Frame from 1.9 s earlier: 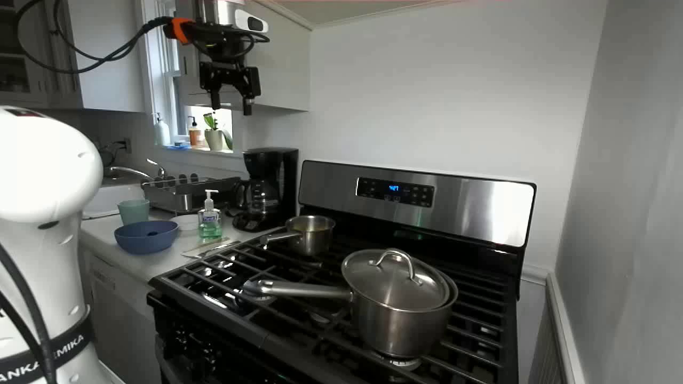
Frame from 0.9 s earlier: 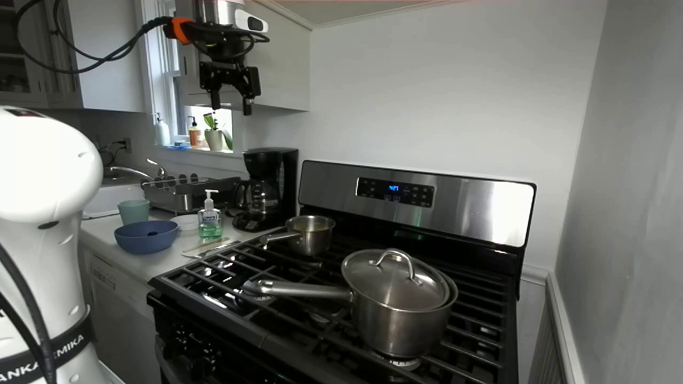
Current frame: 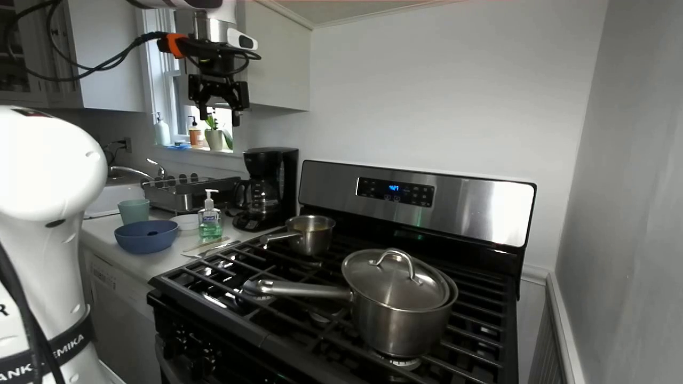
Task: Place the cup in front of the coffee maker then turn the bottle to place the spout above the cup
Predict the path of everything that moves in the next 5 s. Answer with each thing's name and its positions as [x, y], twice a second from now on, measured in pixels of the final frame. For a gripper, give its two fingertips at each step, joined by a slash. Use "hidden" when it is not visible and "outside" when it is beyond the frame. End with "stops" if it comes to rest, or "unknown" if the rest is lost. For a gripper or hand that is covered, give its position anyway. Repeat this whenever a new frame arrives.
mint green cup: [134, 217] [134, 217] [134, 217] [134, 217] [134, 217] [134, 217] [134, 217] [134, 217] [133, 215] [129, 211] [124, 193]
gripper: [236, 126]/[207, 121] [219, 141]/[189, 136] [200, 159]/[173, 153] [192, 175]/[166, 170] [186, 179]/[159, 176] [167, 192]/[139, 187] [155, 203]/[127, 197] [157, 205]/[131, 198] [156, 211]/[142, 207] [145, 207]/[143, 207] [137, 185]/[136, 184]

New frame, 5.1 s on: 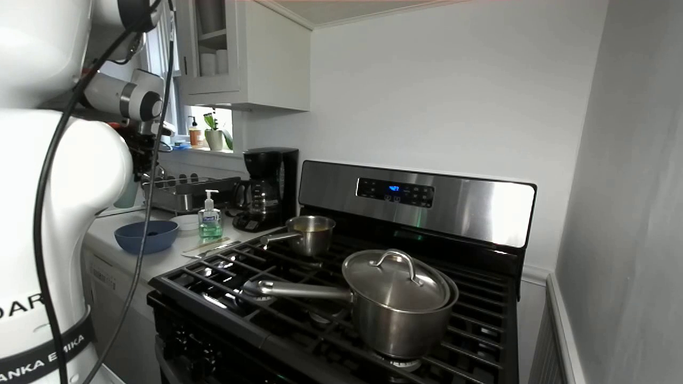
mint green cup: [124, 190] [138, 187] [153, 184] [170, 185] [192, 193] [214, 201] [225, 207] [229, 213] [231, 216] stops
gripper: [137, 181]/[136, 181] [141, 168]/[140, 168] [149, 169]/[148, 169] [166, 168]/[165, 168] [191, 172]/[191, 171] [219, 190]/[219, 189] [227, 204]/[227, 204] [235, 206]/[234, 205] [236, 209]/[236, 208] [241, 210]/[240, 209] [235, 213]/[234, 213]

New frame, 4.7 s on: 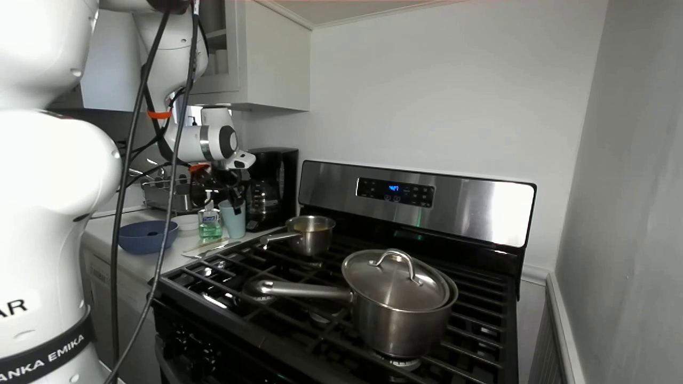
gripper: [237, 213]/[237, 213] [233, 214]/[233, 213] [233, 215]/[232, 215] [231, 216]/[231, 215] [230, 215]/[230, 215] [232, 215]/[232, 215] [230, 215]/[229, 215] [230, 215]/[230, 214] [232, 215]/[229, 212] [233, 210]/[225, 203] [223, 191]/[216, 183]

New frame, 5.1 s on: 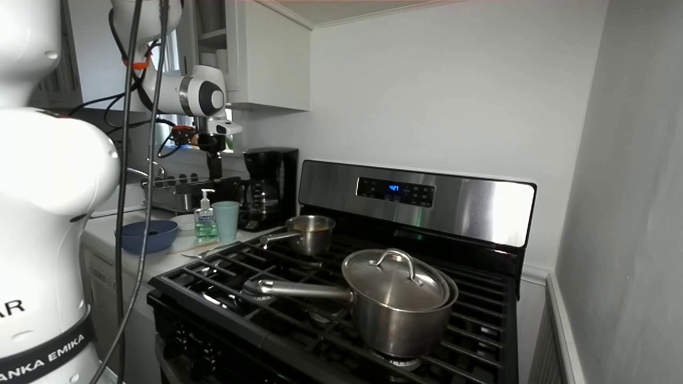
gripper: [218, 189]/[214, 181] [214, 189]/[212, 181] [209, 193]/[209, 183] [206, 197]/[210, 187] [202, 204]/[210, 195] [203, 208]/[208, 203] [205, 206]/[208, 204] [203, 206]/[204, 204] [208, 206]/[206, 204] stops

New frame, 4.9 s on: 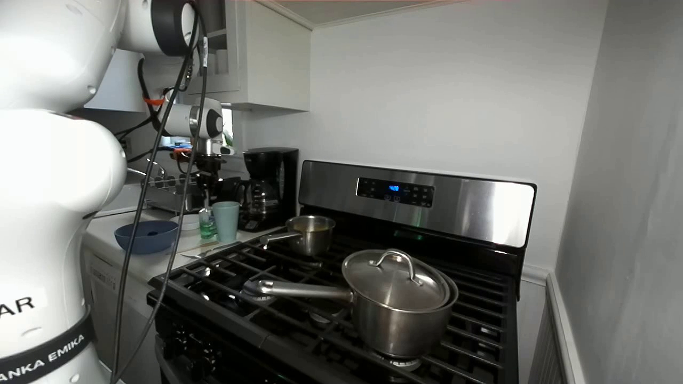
gripper: [212, 206]/[207, 204] [214, 200]/[203, 197] [215, 193]/[201, 189] [212, 194]/[206, 192] [212, 194]/[210, 193] stops

